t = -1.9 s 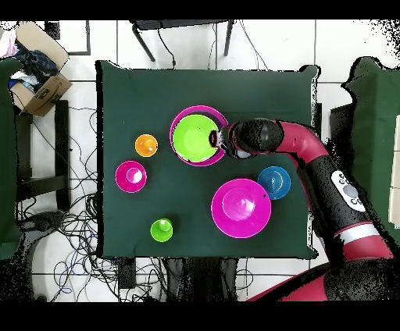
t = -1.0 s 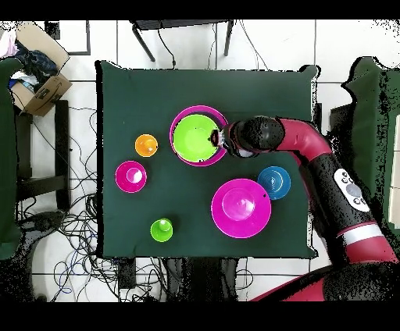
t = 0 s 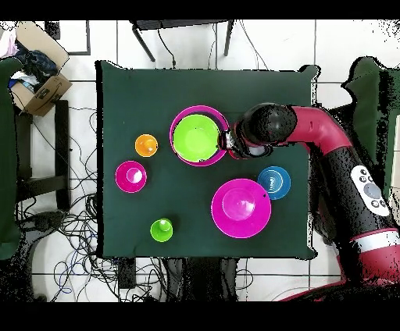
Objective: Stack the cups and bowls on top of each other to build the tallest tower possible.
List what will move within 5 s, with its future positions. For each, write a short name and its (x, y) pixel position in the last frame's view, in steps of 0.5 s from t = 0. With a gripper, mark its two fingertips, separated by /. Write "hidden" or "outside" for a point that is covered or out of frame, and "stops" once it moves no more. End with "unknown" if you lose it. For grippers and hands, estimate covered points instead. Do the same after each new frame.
gripper: (220, 143)/(232, 142) (224, 147)/(236, 146) (239, 148)/(251, 147) (259, 160)/(271, 157) (268, 176)/(280, 173) (264, 184)/(275, 181) (265, 186)/(276, 182) (268, 187)/(279, 183) (262, 186)/(273, 182) (255, 185)/(266, 182) (254, 187)/(264, 183)

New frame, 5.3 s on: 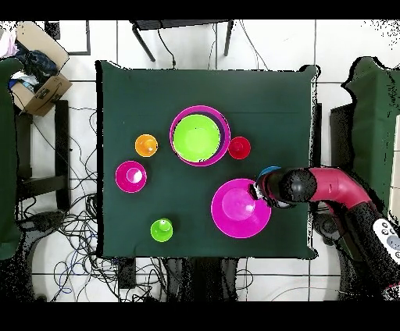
large magenta bowl: (241, 208) (238, 208) (236, 205) (230, 193) (215, 193) (213, 196) (211, 188) (201, 184) (189, 180) (187, 168) (189, 151)
gripper: (250, 189)/(260, 186) (251, 187)/(252, 186) (256, 188)/(256, 188) (254, 187)/(254, 187) (241, 189)/(241, 189) (240, 188)/(240, 188) (240, 187)/(240, 187) (231, 183)/(231, 183) (217, 175)/(217, 175) (216, 161)/(216, 161) (219, 142)/(219, 142)

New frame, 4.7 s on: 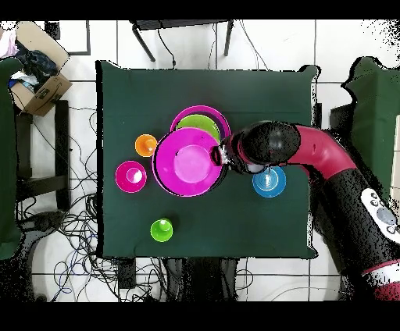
large magenta bowl: (188, 162) (189, 146) (188, 146) (184, 147) (185, 147) (188, 144) (196, 139) stops
gripper: (218, 155)/(218, 155) (218, 138)/(218, 138) (215, 138)/(215, 138) (212, 143)/(212, 143) (212, 141)/(212, 141) (215, 138)/(215, 138) (223, 133)/(223, 133) (228, 133)/(228, 133) (229, 133)/(229, 133) (223, 134)/(234, 133) (224, 136)/(235, 134)

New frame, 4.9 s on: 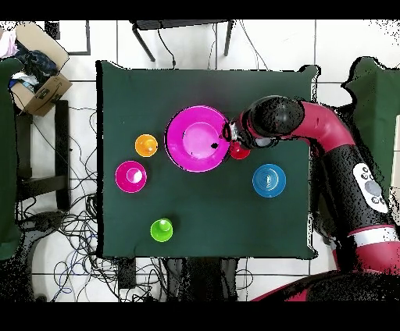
gripper: (223, 135)/(234, 133) (225, 141)/(237, 139) (233, 144)/(246, 142) (251, 131)/(264, 129) (262, 125)/(274, 121) (258, 125)/(270, 120) (254, 126)/(266, 122) (252, 124)/(263, 120) (249, 121)/(260, 117) (249, 122)/(260, 118) (248, 125)/(259, 122)

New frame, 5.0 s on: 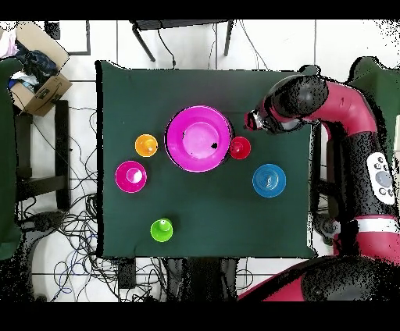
small red cup: (239, 148) (239, 148) (240, 148) (240, 146) (241, 144) (241, 146) (241, 148) (241, 154) (241, 158) stops
gripper: (248, 126)/(259, 122) (245, 132)/(256, 128) (238, 135)/(249, 131) (236, 134)/(246, 130) (236, 131)/(246, 127) (238, 131)/(248, 127) (240, 132)/(250, 128) (244, 130)/(254, 126) (253, 126)/(264, 122) (256, 130)/(267, 125) (249, 143)/(260, 138)

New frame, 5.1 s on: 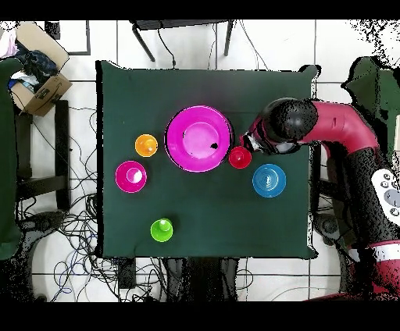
gripper: (246, 146)/(257, 141) (245, 149)/(256, 143) (248, 149)/(259, 144) (249, 145)/(260, 140) (251, 148)/(262, 143) (250, 152)/(261, 147) (243, 155)/(254, 150) (242, 155)/(252, 151) (242, 154)/(252, 149) (241, 160)/(252, 155) (251, 169)/(262, 165)

